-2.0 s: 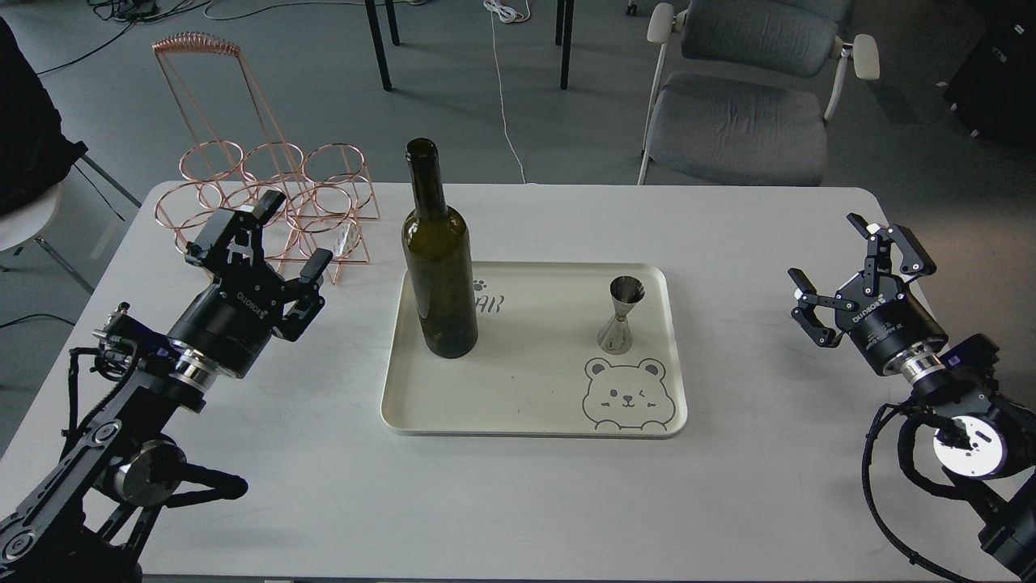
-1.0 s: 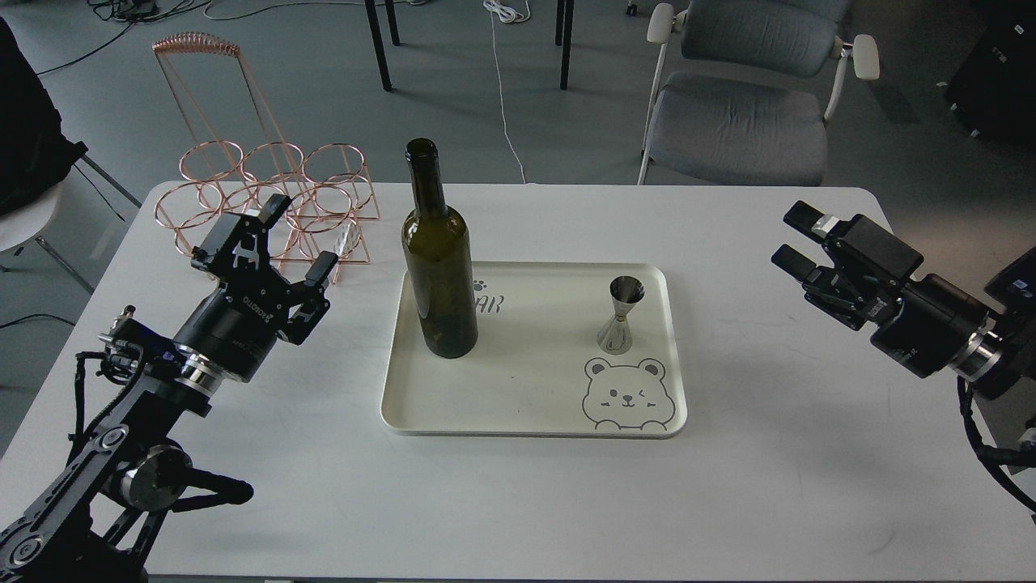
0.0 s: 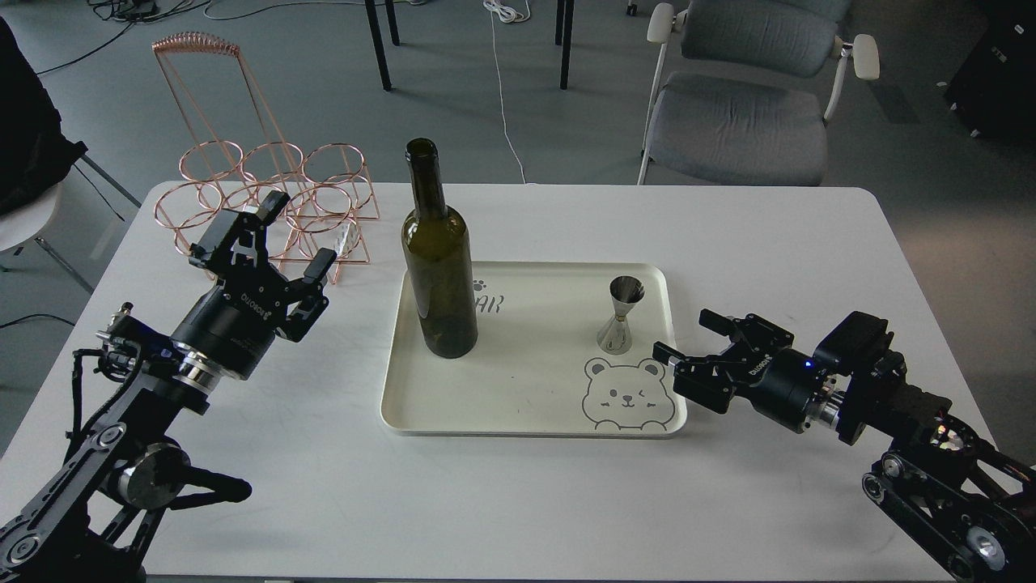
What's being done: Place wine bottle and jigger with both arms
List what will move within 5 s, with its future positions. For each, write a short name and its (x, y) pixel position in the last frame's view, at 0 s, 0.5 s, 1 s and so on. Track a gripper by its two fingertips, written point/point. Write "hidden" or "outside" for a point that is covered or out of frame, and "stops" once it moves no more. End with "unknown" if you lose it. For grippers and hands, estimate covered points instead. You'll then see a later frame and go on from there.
steel jigger: (620, 314) (620, 314) (620, 314) (620, 314) (618, 311) (658, 265) (780, 268) (814, 295) (816, 315) (812, 323) (811, 324)
robot's right gripper: (650, 348)/(693, 318) (620, 336)/(662, 309) (598, 330)/(633, 307) (600, 319)/(621, 305) (602, 307)/(614, 299) (652, 254)/(665, 245) (784, 255)/(800, 249) (796, 289)/(813, 283) (801, 309)/(820, 303) (790, 319)/(841, 303) (827, 369)/(883, 343)

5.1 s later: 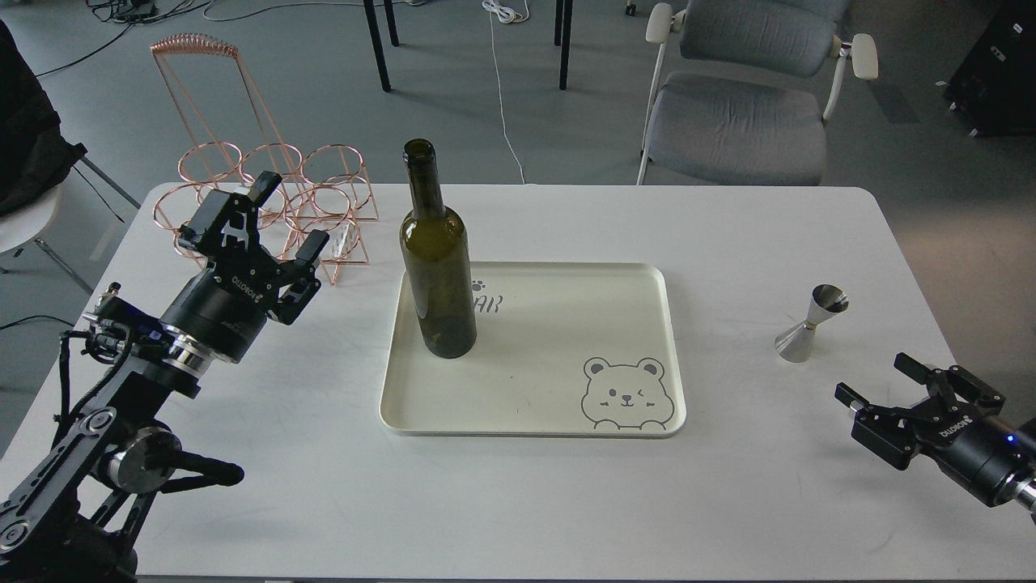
dark green wine bottle: (439, 261) (439, 261) (439, 261) (439, 261) (439, 261) (439, 261) (442, 262) (465, 200) (353, 101) (292, 105) (294, 103)
robot's left gripper: (274, 175)/(320, 229) (272, 173)/(318, 227) (220, 131)/(278, 183) (320, 191)/(309, 205) (425, 227)/(382, 180) (464, 206)/(420, 161) (473, 182)/(468, 177) (497, 90)/(492, 84) outside outside outside
robot's right gripper: (838, 388)/(892, 362) (789, 234)/(798, 256) (757, 111)/(708, 168) (714, 167)/(669, 220) (723, 174)/(678, 226) (725, 177)/(680, 229) (725, 179)/(682, 231) (725, 179)/(681, 232) (722, 182)/(680, 234) stops

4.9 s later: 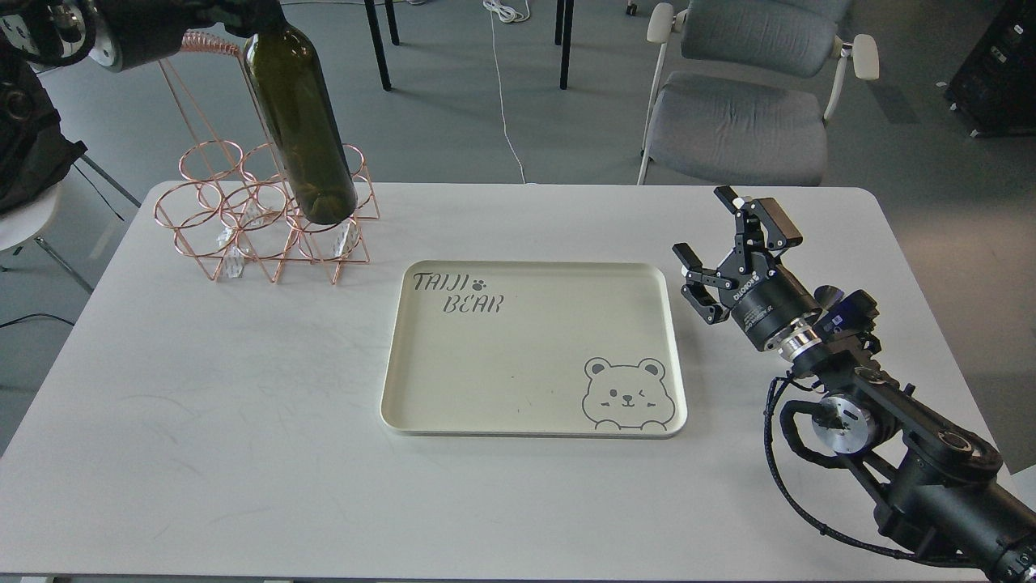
dark green wine bottle: (295, 102) (288, 108) (285, 112) (287, 118) (291, 137) (304, 166) (309, 183) stops
robot's left gripper: outside outside outside outside (283, 22)/(276, 19) (297, 64)/(289, 61) (305, 86)/(291, 81) (318, 96)/(266, 78) (304, 24)/(243, 1) outside outside/(394, 37)
robot's right gripper: (721, 188)/(680, 239) (723, 186)/(681, 238) (724, 186)/(682, 238) (724, 186)/(682, 238) (724, 192)/(682, 244) (724, 195)/(683, 246) (725, 197)/(683, 248) (725, 196)/(683, 247) (725, 195)/(683, 246) (735, 177)/(688, 228) (750, 166)/(700, 216)

